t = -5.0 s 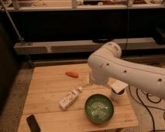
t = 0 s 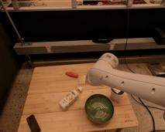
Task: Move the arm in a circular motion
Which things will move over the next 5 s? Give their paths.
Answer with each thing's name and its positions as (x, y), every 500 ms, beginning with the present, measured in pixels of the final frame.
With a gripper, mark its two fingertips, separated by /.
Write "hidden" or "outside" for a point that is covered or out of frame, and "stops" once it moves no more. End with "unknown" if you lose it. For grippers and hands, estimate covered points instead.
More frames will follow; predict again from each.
robot's right gripper: (99, 83)/(79, 83) (88, 82)/(67, 83) (82, 75)/(63, 77) (73, 60)/(56, 62) (77, 54)/(61, 55) (86, 58)/(71, 57) (88, 63)/(73, 61) (91, 69)/(76, 68) (94, 76)/(78, 76) (91, 81)/(74, 82) (91, 86)/(74, 86)

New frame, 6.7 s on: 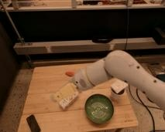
small white box: (119, 86) (119, 86) (119, 86) (119, 86) (119, 86) (119, 86) (119, 86) (118, 87) (118, 88) (118, 89) (117, 90)
robot's right gripper: (69, 82)/(56, 99) (55, 67)/(42, 79) (60, 59)/(46, 66) (77, 61)/(64, 63) (94, 66)/(80, 67) (112, 73)/(97, 72) (128, 78)/(112, 76) (126, 78)/(110, 78) (118, 78)/(102, 80) (109, 79)/(93, 83) (99, 79)/(83, 86)

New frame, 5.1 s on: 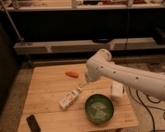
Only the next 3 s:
robot's right gripper: (98, 79)/(81, 86) (96, 78)/(80, 86) (88, 86)/(72, 98) (66, 85)/(52, 100) (59, 72)/(46, 85) (61, 65)/(49, 77) (66, 65)/(54, 77)

